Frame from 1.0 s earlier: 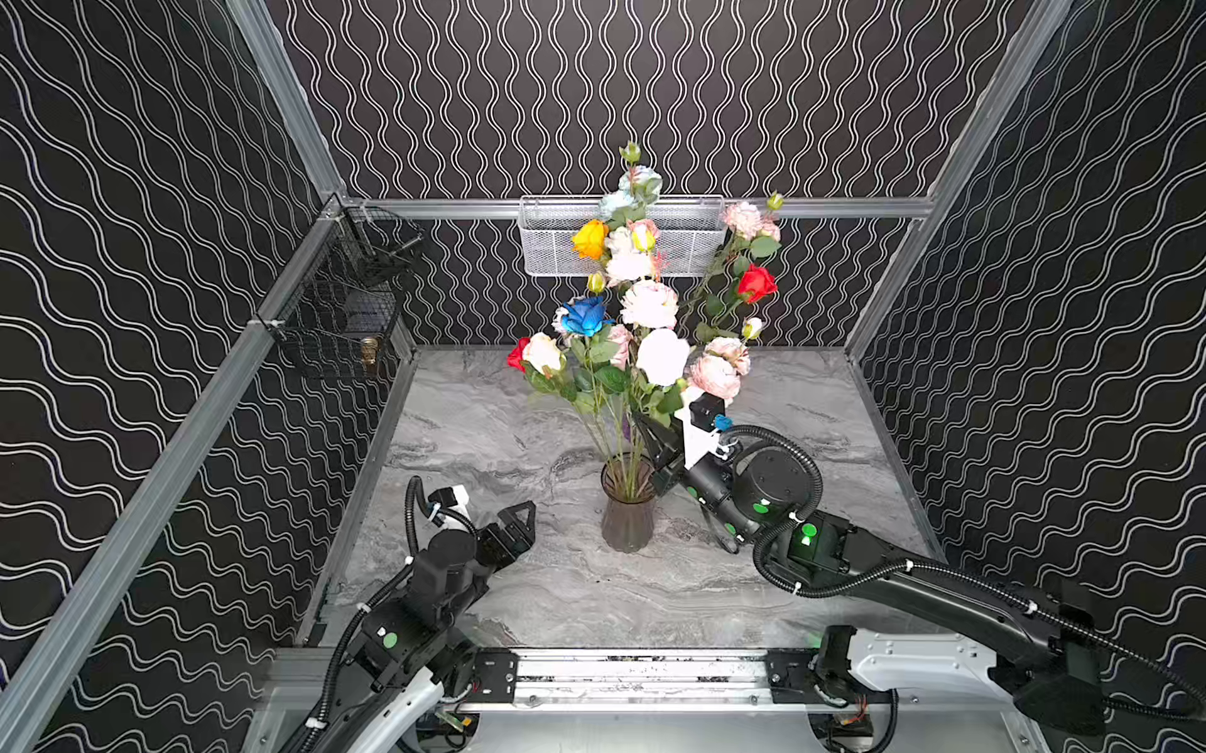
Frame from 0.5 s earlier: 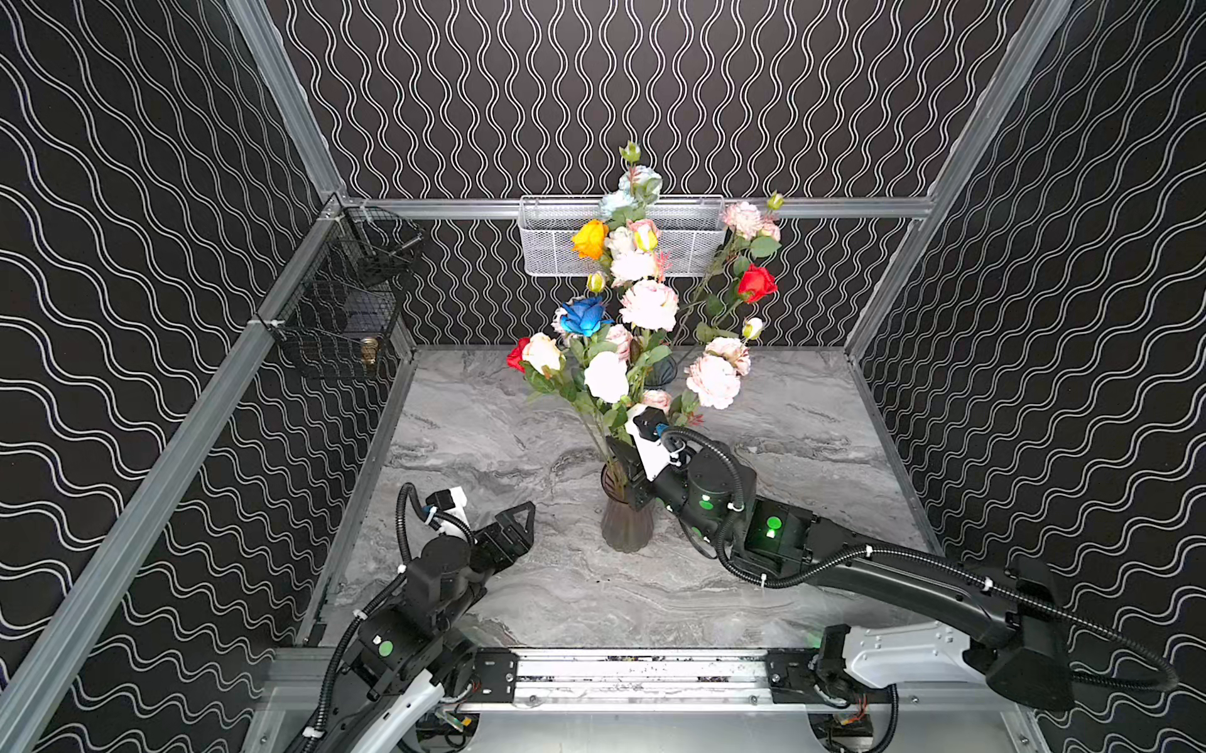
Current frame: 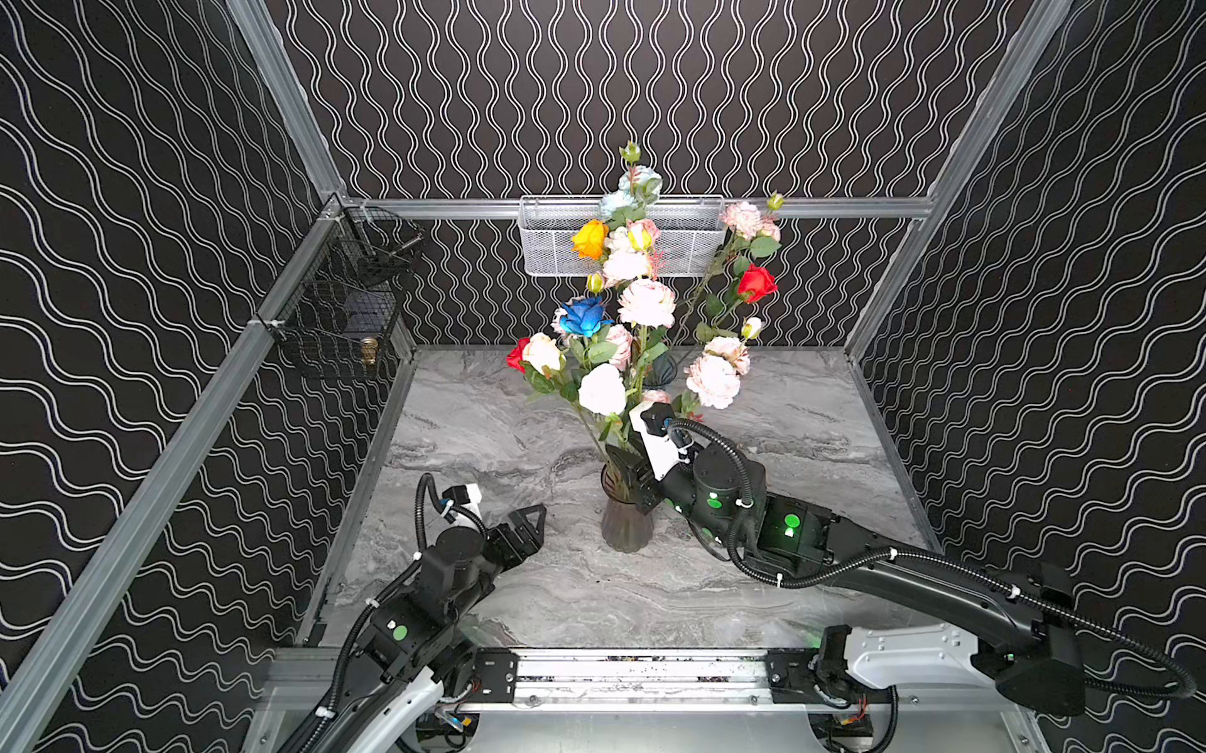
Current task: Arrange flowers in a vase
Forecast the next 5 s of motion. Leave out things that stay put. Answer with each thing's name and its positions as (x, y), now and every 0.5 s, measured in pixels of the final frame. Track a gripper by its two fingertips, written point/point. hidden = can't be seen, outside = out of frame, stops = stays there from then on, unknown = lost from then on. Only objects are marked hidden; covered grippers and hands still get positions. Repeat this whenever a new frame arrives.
white rose with leafy stem: (610, 422) (623, 428) (636, 434) (647, 448) (656, 466) (686, 476) (704, 475) (713, 468) stops
robot's left gripper: (509, 525)/(544, 508) (529, 523)/(565, 511) (537, 512)/(572, 504) (537, 512)/(573, 505) (536, 502)/(572, 497) (529, 491)/(569, 487) (522, 486)/(563, 483) (514, 480)/(557, 477) (475, 465)/(529, 456) (472, 471)/(528, 470) (494, 467)/(543, 485)
robot's right gripper: (608, 447)/(624, 434) (612, 448)/(640, 428) (634, 437)/(670, 410) (640, 486)/(676, 455) (678, 482)/(717, 457) (719, 460)/(759, 446) (747, 446)/(787, 441) (764, 431)/(804, 432) (784, 425)/(840, 440) (754, 438)/(808, 447) (737, 455)/(790, 444)

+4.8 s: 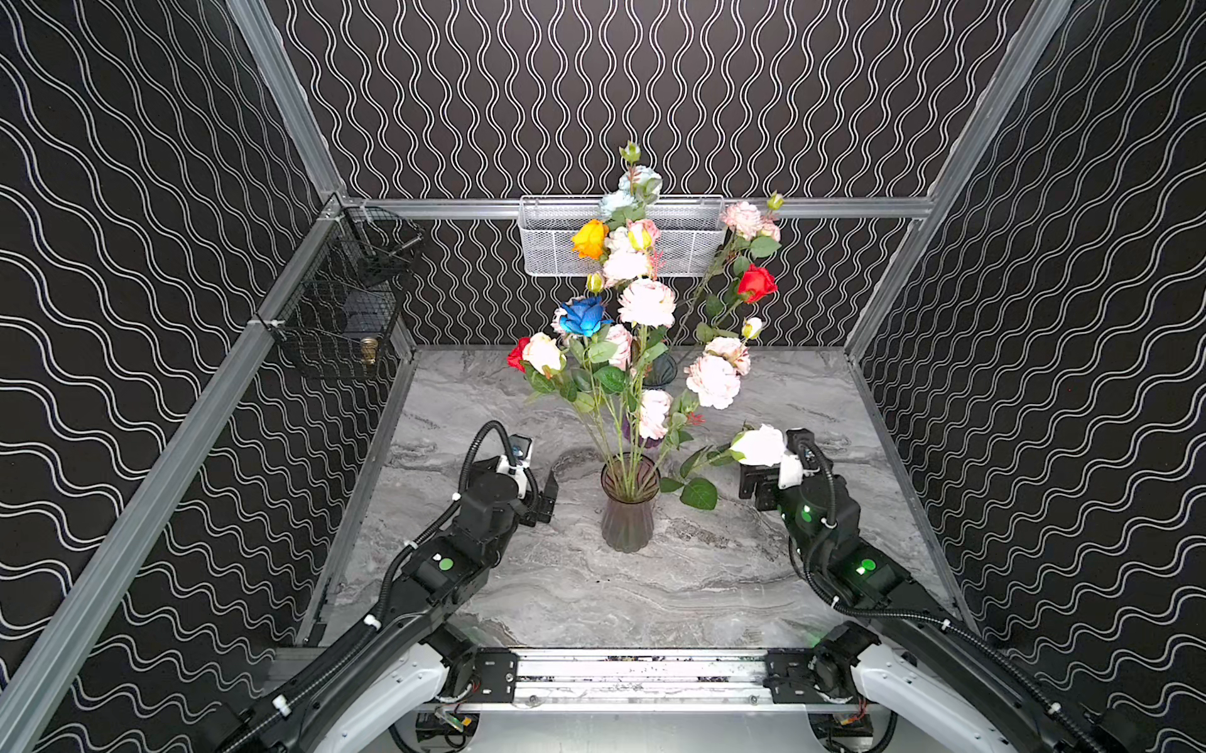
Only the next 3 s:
robot's left gripper: (499, 458)/(551, 473) (489, 471)/(534, 489) (480, 451)/(526, 462) (470, 444)/(516, 449) stops
robot's right gripper: (743, 454)/(797, 448) (735, 457)/(787, 446) (745, 453)/(796, 447) (773, 448)/(824, 451) (795, 441)/(842, 452) stops

